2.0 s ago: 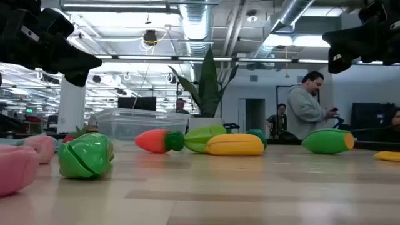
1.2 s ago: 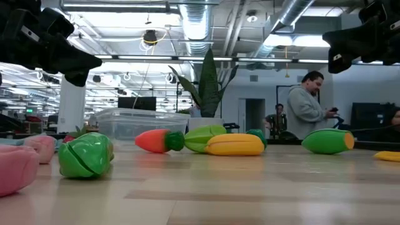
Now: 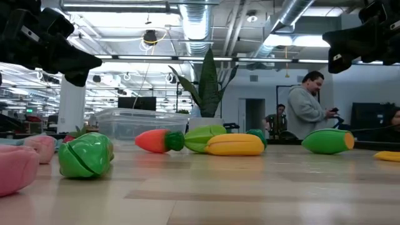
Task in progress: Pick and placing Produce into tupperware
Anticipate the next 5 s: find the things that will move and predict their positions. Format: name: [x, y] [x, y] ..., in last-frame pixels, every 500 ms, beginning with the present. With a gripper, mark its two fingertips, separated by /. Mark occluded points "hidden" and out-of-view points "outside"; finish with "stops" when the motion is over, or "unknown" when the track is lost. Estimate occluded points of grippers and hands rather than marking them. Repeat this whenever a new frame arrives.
robot's left gripper: [100, 63]/[100, 63] [100, 63]/[100, 63] [100, 63]/[100, 63] [100, 63]/[100, 63] [103, 51]/[103, 51] [109, 57]/[109, 57] [108, 62]/[108, 62] [102, 34]/[102, 34] [91, 8]/[91, 8] outside outside
robot's right gripper: [323, 38]/[323, 38] [323, 38]/[323, 38] [323, 38]/[323, 38] [323, 36]/[323, 36] outside outside [325, 8]/[325, 8] [326, 2]/[326, 2] outside outside outside

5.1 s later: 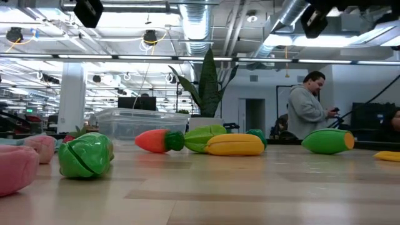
robot's left gripper: outside outside [54, 24]/[54, 24] [59, 61]/[59, 61] [64, 95]/[59, 94] [88, 96]/[86, 93] [81, 105]/[74, 102] [81, 108]/[72, 105] [83, 117]/[73, 115] [83, 140]/[70, 139] [81, 147]/[67, 148]
robot's right gripper: outside [303, 10]/[303, 10] [312, 20]/[312, 20] [289, 28]/[289, 28] [284, 32]/[284, 32] [284, 29]/[284, 29] stops

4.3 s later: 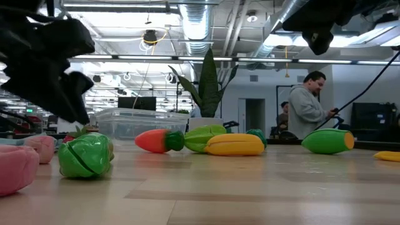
red toy radish with green leaves: [75, 139] [72, 139] [70, 139] [70, 137] [84, 121] [108, 90] [128, 85] [131, 99] [136, 105] [137, 109] [135, 114]
robot's left gripper: [87, 124]/[75, 122] [82, 146]/[69, 146] [76, 151]/[62, 153] [76, 151]/[64, 152] [97, 127]/[87, 123] [121, 92]/[116, 90] [134, 90]/[134, 92] [135, 103]/[137, 105] [144, 108]/[146, 108] [143, 112]/[144, 112] [142, 114]/[142, 113]

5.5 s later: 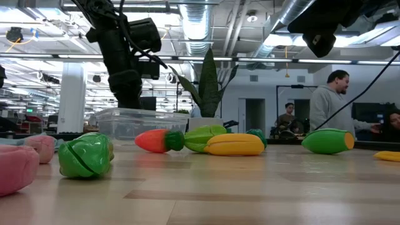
red toy radish with green leaves: [132, 117] [132, 117] [132, 117] [131, 126] [130, 135] stops
robot's left gripper: [140, 122]/[139, 122] [140, 121]/[141, 122] [141, 121]/[141, 122] [141, 121]/[141, 122] [125, 122]/[125, 117] [127, 82]/[127, 70] [118, 41]/[118, 25] [114, 37]/[114, 22] [115, 35]/[115, 19] stops
robot's right gripper: [289, 30]/[289, 30] [289, 30]/[289, 30] [289, 30]/[289, 30] [289, 30]/[289, 30] [300, 42]/[300, 42] [299, 57]/[299, 57] [328, 92]/[328, 93] [319, 94]/[324, 101] [324, 104]/[337, 112] [316, 121]/[329, 127] [319, 135]/[332, 138]

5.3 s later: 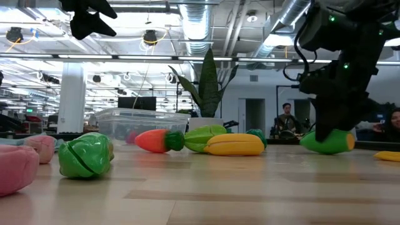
toy corn in green husk: [327, 141] [329, 141] [316, 126] [298, 105] [272, 77] [244, 53] [207, 50] [175, 51] [167, 68] [159, 85] [158, 88]
robot's left gripper: [115, 34]/[116, 19] [116, 35]/[117, 20] [116, 35]/[117, 20] [116, 35]/[117, 20] [116, 35]/[117, 20] [116, 36]/[118, 22] [114, 39]/[116, 26] [105, 36]/[105, 23] [90, 27]/[90, 13] stops
robot's right gripper: [319, 142]/[332, 144] [320, 144]/[333, 146] [313, 133]/[324, 137] [285, 98]/[295, 110] [261, 65]/[268, 82] [238, 43]/[242, 63] [207, 42]/[213, 62] [159, 40]/[168, 59] [142, 65]/[153, 80] [150, 78]/[162, 90] [150, 80]/[162, 91]

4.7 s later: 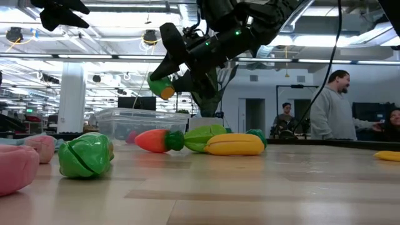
toy corn in green husk: [161, 86] [156, 90] [154, 93] [156, 96] [141, 133] [124, 133] stops
robot's left gripper: [90, 28]/[90, 15] [90, 27]/[91, 15] [90, 27]/[91, 15] [90, 27]/[91, 15] [90, 27]/[91, 15] [90, 27]/[91, 15] [89, 37]/[89, 23] [100, 47]/[100, 33] [103, 44]/[101, 28] [110, 40]/[105, 21] [89, 45]/[79, 19]
robot's right gripper: [151, 79]/[162, 90] [144, 80]/[157, 90] [145, 89]/[158, 97] [145, 90]/[159, 99] [142, 88]/[157, 99] [141, 86]/[157, 98] [134, 83]/[149, 98] [145, 64]/[159, 80] [189, 41]/[196, 57] [246, 51]/[249, 63] [294, 45]/[299, 58]

